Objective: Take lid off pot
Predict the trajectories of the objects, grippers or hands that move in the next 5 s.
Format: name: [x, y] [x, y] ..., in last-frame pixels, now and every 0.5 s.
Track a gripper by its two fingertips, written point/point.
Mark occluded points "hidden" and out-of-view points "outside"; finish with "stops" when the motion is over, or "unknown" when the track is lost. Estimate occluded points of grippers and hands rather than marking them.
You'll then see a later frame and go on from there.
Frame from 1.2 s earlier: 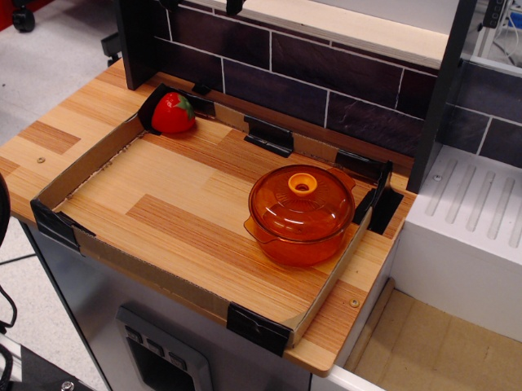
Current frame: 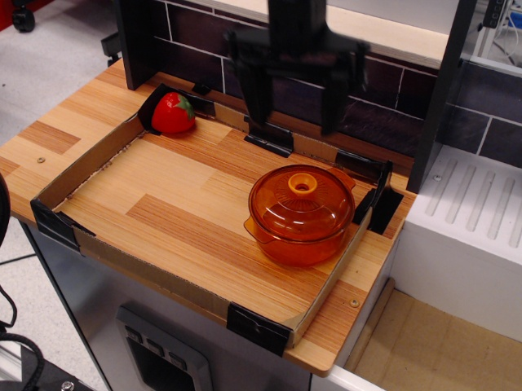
transparent orange pot lid: [302, 203] [302, 203] [302, 203] [302, 203] [302, 203] [290, 173] [239, 130] [170, 138] [146, 166] [155, 178] [155, 178]
black robot gripper: [260, 124]/[328, 134] [264, 148]/[331, 160] [268, 172]/[333, 186] [274, 186]/[329, 199] [281, 193]/[319, 202] [270, 163]/[303, 169] [217, 118]/[250, 122] [149, 128]/[178, 132] [120, 153]/[154, 160] [121, 156]/[171, 168] [121, 113]/[176, 122]

